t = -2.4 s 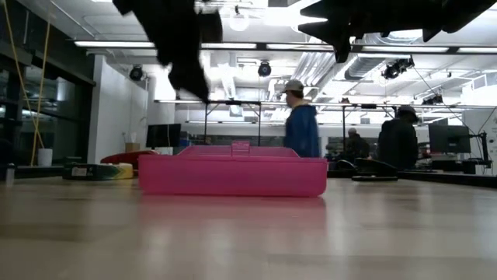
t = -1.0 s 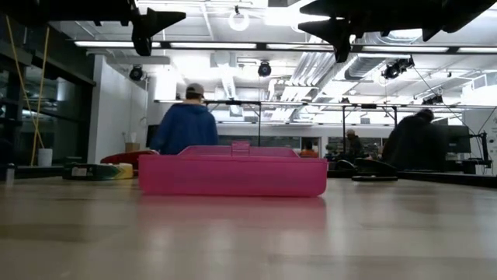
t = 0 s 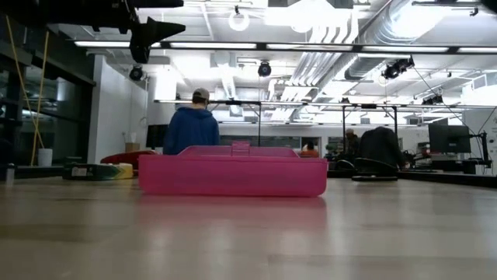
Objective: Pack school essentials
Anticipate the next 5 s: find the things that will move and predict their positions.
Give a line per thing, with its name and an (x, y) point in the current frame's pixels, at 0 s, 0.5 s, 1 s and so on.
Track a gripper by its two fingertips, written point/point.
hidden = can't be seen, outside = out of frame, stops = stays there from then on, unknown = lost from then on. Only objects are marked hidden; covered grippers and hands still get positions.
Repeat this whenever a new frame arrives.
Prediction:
grey stapler: hidden hidden hidden hidden hidden hidden hidden (390, 55) (330, 33) (294, 1) (272, 26)
robot's left gripper: (185, 26)/(183, 5) (185, 29)/(183, 9) (185, 29)/(183, 9) (185, 29)/(183, 9) (185, 29)/(183, 9) (185, 29)/(183, 9) (185, 29)/(183, 9) (185, 28)/(183, 5) (183, 15)/outside outside outside
robot's right gripper: outside outside outside outside outside outside outside (397, 20)/(401, 27) (323, 21)/(323, 33) outside outside/(283, 10)

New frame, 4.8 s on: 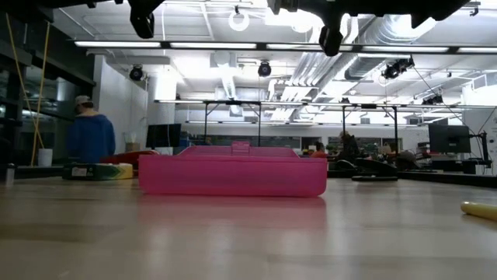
grey stapler: (289, 1) (248, 64) (217, 115) (205, 142) (199, 157) (200, 165) (200, 166) (200, 166) (200, 168) (199, 173) (199, 174)
robot's right gripper: outside (267, 62)/(268, 73) (225, 108)/(226, 118) (216, 130)/(214, 138) (219, 146)/(217, 157) (215, 145)/(213, 164) (228, 95)/(226, 113) (216, 121)/(215, 123) (205, 143)/(205, 143) (207, 151)/(207, 151) (243, 147)/(243, 147)

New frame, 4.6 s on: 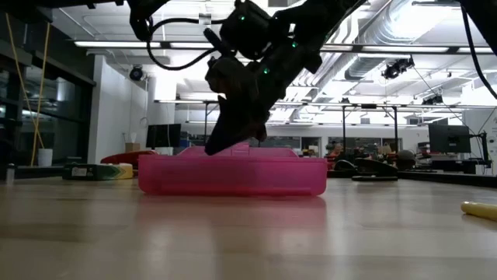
robot's left gripper: outside outside outside outside outside (185, 6)/outside (190, 14)/outside (190, 13)/outside (95, 126)/(110, 126) (92, 154)/(109, 157) (91, 162)/(109, 164)
robot's right gripper: (209, 153)/(209, 153) (264, 162)/(264, 162) (257, 164)/(257, 164) (252, 165)/(252, 165) (242, 138)/(242, 138) (300, 64)/(300, 64) outside (308, 1)/(308, 1) (307, 11)/(307, 11) (308, 17)/(308, 17) (308, 17)/(308, 17)

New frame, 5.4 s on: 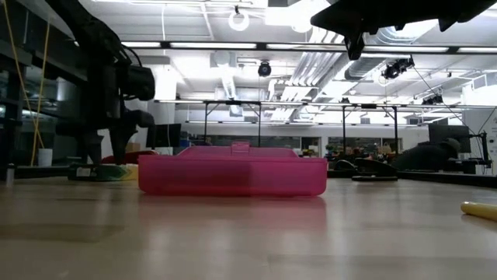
green and yellow crayon box: (104, 172) (111, 173) (114, 173) (114, 173) (114, 173) (114, 173) (110, 173) (111, 173) (139, 109) (167, 44) (187, 19)
robot's left gripper: (100, 166)/(118, 164) (111, 165)/(114, 164) (122, 149)/(122, 149) (144, 120)/(144, 120) (162, 123)/(161, 122) (159, 153)/(145, 151) (147, 171)/(132, 167) (138, 171)/(137, 170) (152, 133)/(152, 133) (171, 42)/(171, 42) (176, 12)/(176, 12)
robot's right gripper: (310, 21)/(310, 21) (310, 22)/(310, 22) (310, 22)/(310, 22) (310, 22)/(310, 22) (311, 28)/(311, 28) (312, 33)/(312, 33) (312, 34)/(312, 34) (312, 34)/(312, 34) (312, 34)/(312, 34) (311, 31)/(311, 31) (312, 1)/(312, 1)

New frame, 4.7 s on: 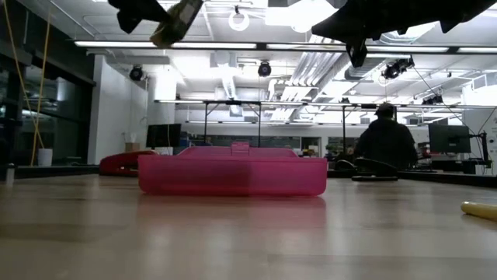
pink plastic pencil box: (233, 172) (233, 172) (233, 172) (233, 172) (230, 172) (223, 172) (221, 173) (221, 173) (221, 173) (221, 173) (214, 173)
grey stapler: (196, 174) (196, 174) (196, 174) (196, 174) (192, 174) (185, 174) (184, 174) (184, 174) (184, 174) (184, 174) (173, 174)
green and yellow crayon box: (179, 19) (193, 19) (221, 32) (279, 97) (283, 140) (273, 146) (274, 157) (274, 166) (274, 167) (273, 167) (260, 172)
robot's left gripper: (169, 21)/(169, 21) (180, 5)/(180, 5) (209, 15)/(209, 15) (279, 93)/(279, 93) (274, 122)/(274, 122) (270, 124)/(270, 124) (271, 123)/(267, 121) (260, 39)/(260, 27) outside outside outside
robot's right gripper: (311, 31)/(311, 31) outside outside outside outside outside outside (313, 3)/(313, 3) (303, 94)/(303, 94) (294, 149)/(294, 149) (290, 151)/(290, 151)

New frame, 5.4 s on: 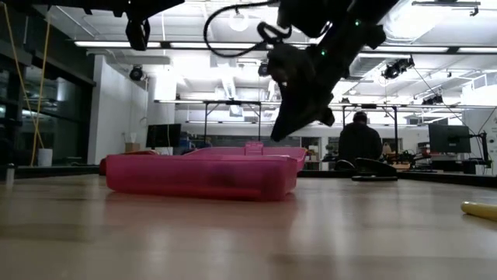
pink plastic pencil box: (206, 173) (206, 173) (206, 173) (205, 173) (192, 172) (179, 170) stops
grey stapler: (162, 174) (162, 174) (162, 174) (162, 174) (153, 173) (144, 173) stops
green and yellow crayon box: (249, 176) (249, 176) (249, 176) (249, 176) (236, 174) (224, 173) stops
robot's left gripper: outside outside (186, 0)/(186, 0) (186, 1)/(186, 1) (186, 2)/(186, 2) (182, 2)/(182, 2) outside stops
robot's right gripper: (273, 138)/(273, 138) (284, 155)/(284, 155) (310, 138)/(310, 138) (301, 174)/(301, 174) (273, 176)/(273, 176) (293, 157)/(293, 157) (305, 31)/(305, 31) (309, 12)/(309, 12) (308, 25)/(307, 27) outside outside

